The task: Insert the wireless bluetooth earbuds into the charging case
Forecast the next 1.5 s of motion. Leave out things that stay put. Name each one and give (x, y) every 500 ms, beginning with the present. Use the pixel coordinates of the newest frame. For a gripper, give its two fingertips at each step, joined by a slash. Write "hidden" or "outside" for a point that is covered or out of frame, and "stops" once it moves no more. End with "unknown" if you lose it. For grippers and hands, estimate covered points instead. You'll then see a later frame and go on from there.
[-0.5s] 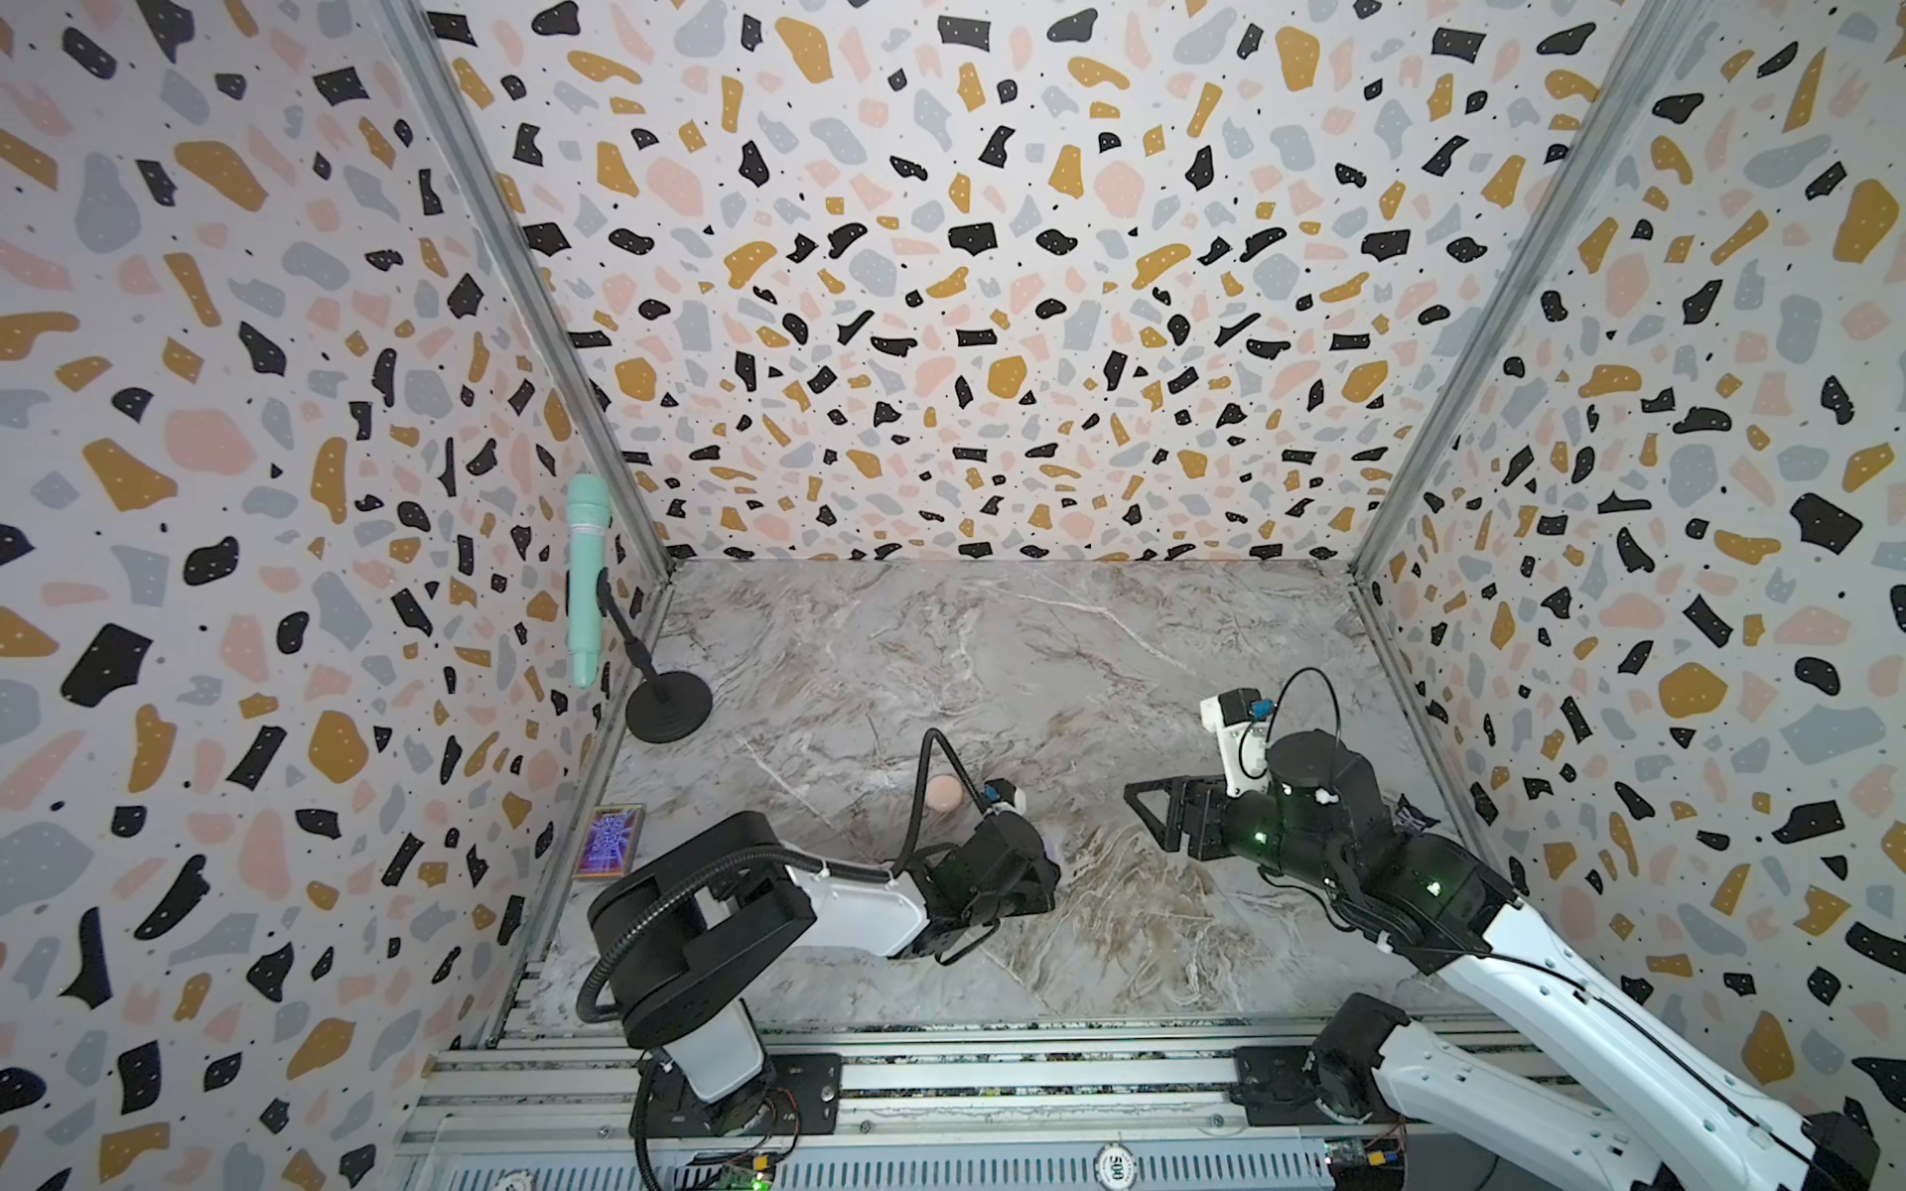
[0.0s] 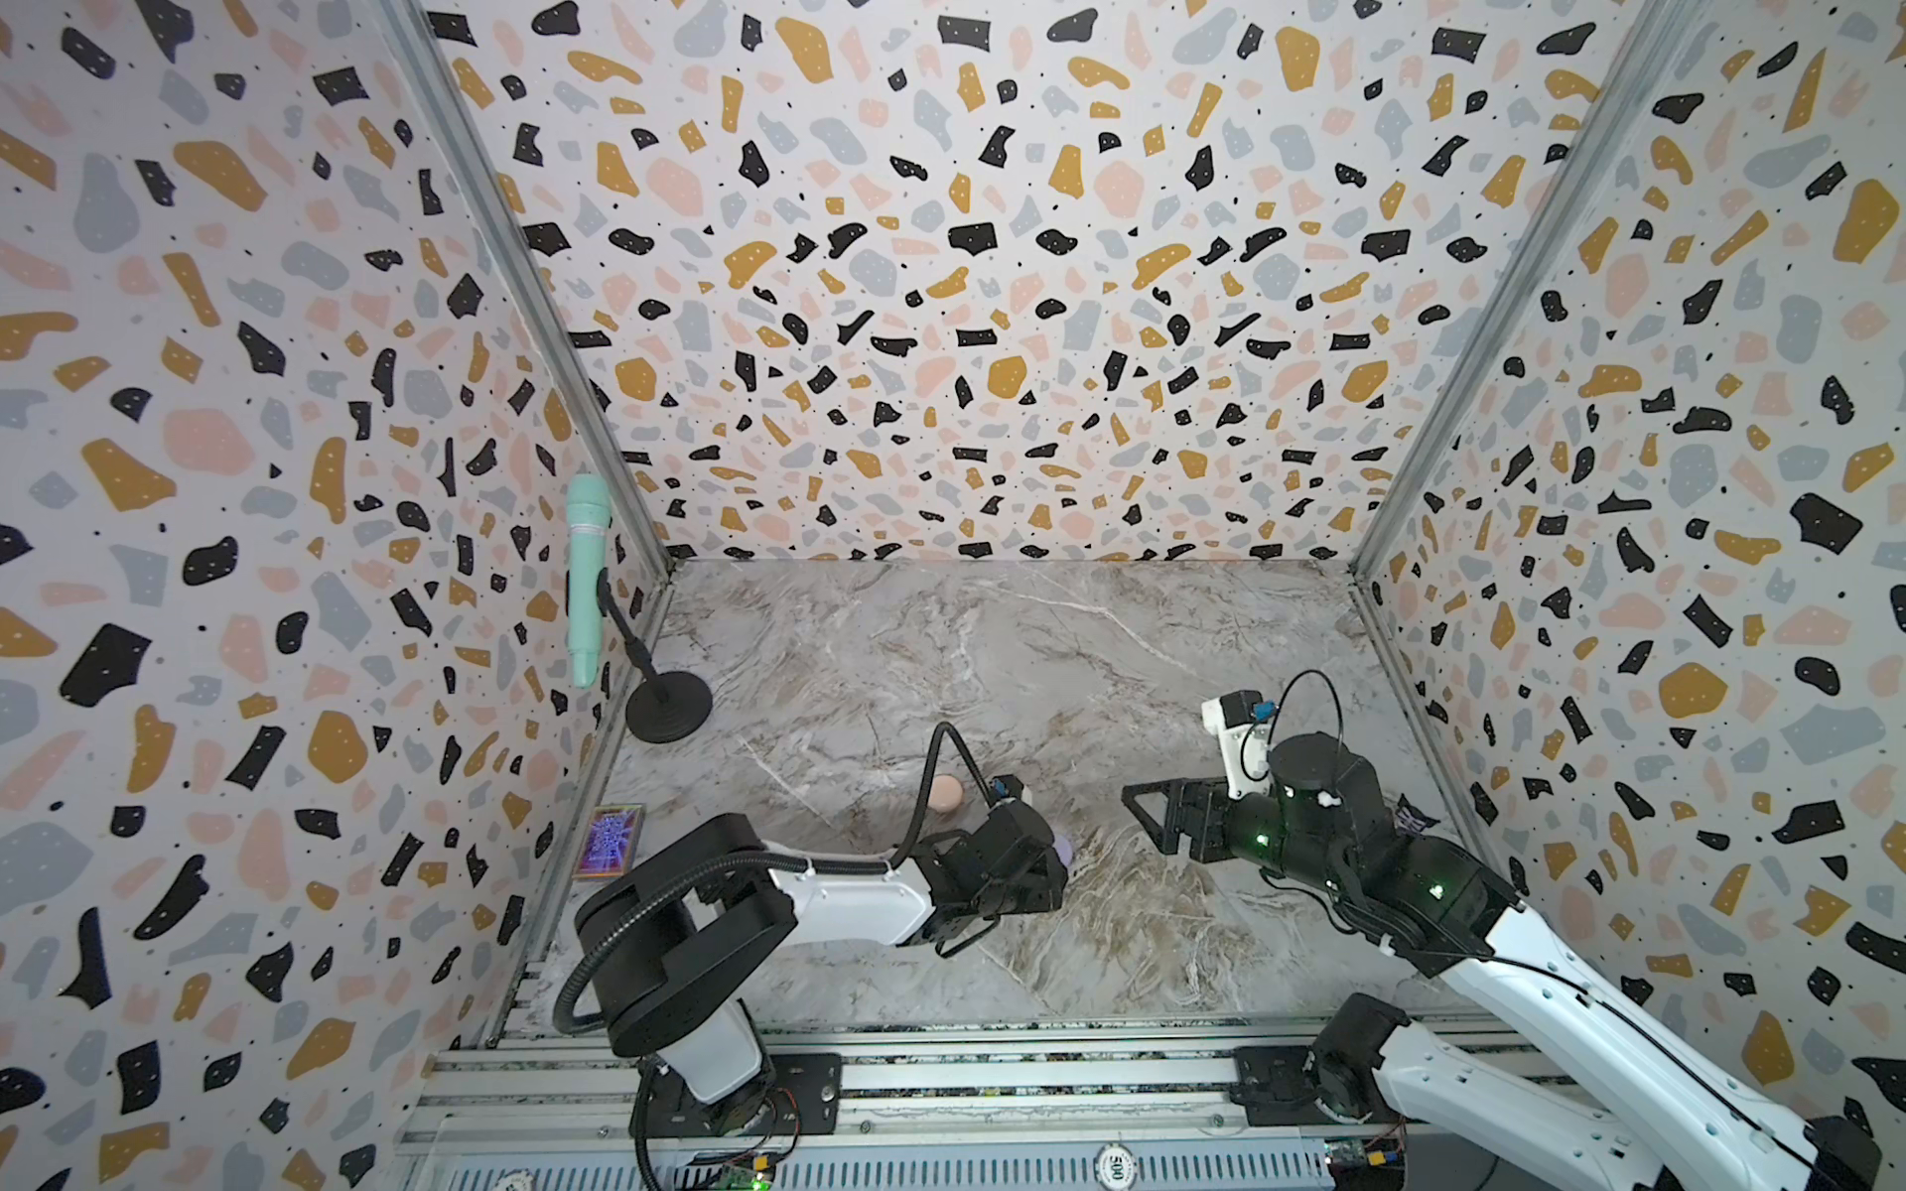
left gripper: (1063, 875)/(1048, 840) (1030, 825)/(1030, 765) (913, 787)/(882, 750) (819, 756)/(762, 738)
right gripper: (1162, 849)/(1123, 789) (1185, 804)/(1173, 747) (1217, 777)/(1241, 746) (1242, 756)/(1296, 744)

